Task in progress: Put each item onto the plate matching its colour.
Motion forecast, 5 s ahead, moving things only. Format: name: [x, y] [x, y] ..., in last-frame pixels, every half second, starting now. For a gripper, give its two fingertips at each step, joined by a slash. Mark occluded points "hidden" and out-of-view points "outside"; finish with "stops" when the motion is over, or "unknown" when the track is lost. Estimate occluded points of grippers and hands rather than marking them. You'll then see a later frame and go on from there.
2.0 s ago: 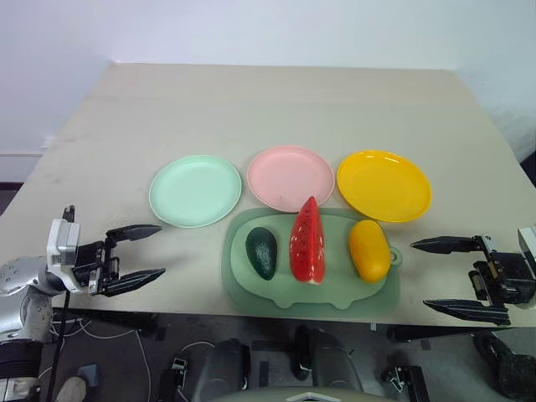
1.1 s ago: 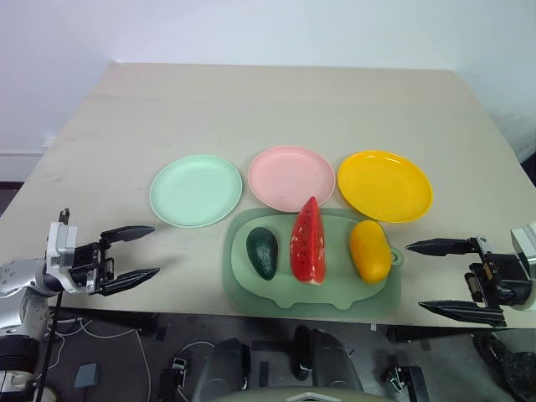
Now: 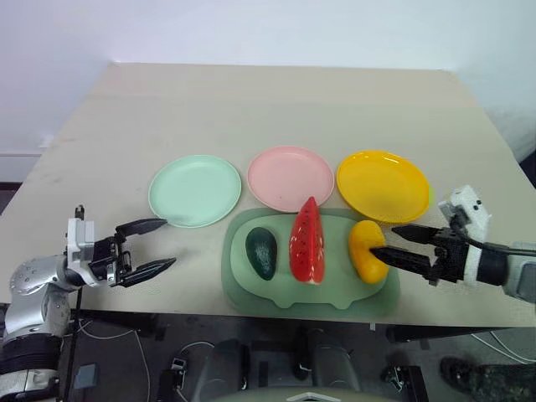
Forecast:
yellow mango: [369, 250] [371, 250] [372, 247] [384, 185] [383, 181] [381, 182] [381, 182] [381, 182] hidden [381, 182] [381, 182]
red watermelon slice: [307, 243] [307, 243] [307, 243] [307, 243] [307, 243] [307, 243] [306, 243] [302, 240] [301, 234] [306, 224] [283, 186]
right gripper: [390, 229]/[369, 250] [374, 242]/[352, 255] [372, 237]/[350, 253] [386, 177]/[360, 190] [381, 168]/[361, 185] [353, 150]/[349, 187] [294, 204]/[326, 243] [285, 228]/[319, 257] [281, 238]/[312, 264] [282, 226]/[313, 255] [268, 174]/[281, 207]

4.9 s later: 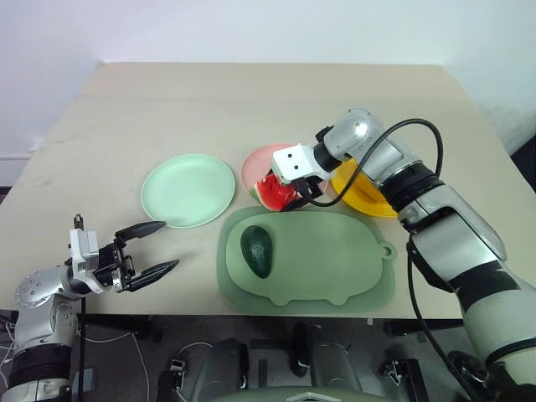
red watermelon slice: [281, 188] [290, 178] [292, 174] [292, 173] [298, 173] stops
dark green avocado: [261, 252] [261, 252] [261, 252] [261, 252] [261, 252] [261, 252] [261, 252] [263, 249] [264, 247] [253, 225] [203, 201]
left gripper: [167, 223]/[179, 260] [167, 224]/[180, 261] [176, 209]/[186, 250] [189, 208]/[193, 250] [225, 201]/[218, 244] [257, 209]/[241, 247] [274, 219]/[254, 255] [279, 226]/[258, 262] [277, 233]/[259, 264] [261, 212]/[251, 241] [206, 188]/[207, 213]
right gripper: [265, 178]/[281, 210] [280, 161]/[285, 195] [332, 153]/[332, 191] [393, 203]/[387, 241] [400, 213]/[390, 252] [392, 219]/[380, 256] [388, 221]/[374, 258] [387, 220]/[372, 257] [386, 222]/[370, 257] stops

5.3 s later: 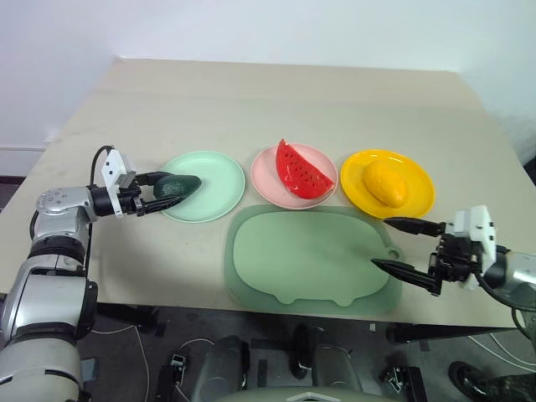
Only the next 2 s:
dark green avocado: [177, 188] [181, 189] [185, 190] [190, 190] [203, 191]
left gripper: [176, 175]/[184, 199] [179, 174]/[190, 198] [170, 165]/[184, 194] [135, 173]/[150, 206] [111, 216]/[123, 250]
right gripper: [383, 220]/[370, 260] [426, 227]/[411, 269] [437, 229]/[420, 269] [445, 229]/[426, 267] [463, 229]/[441, 265]

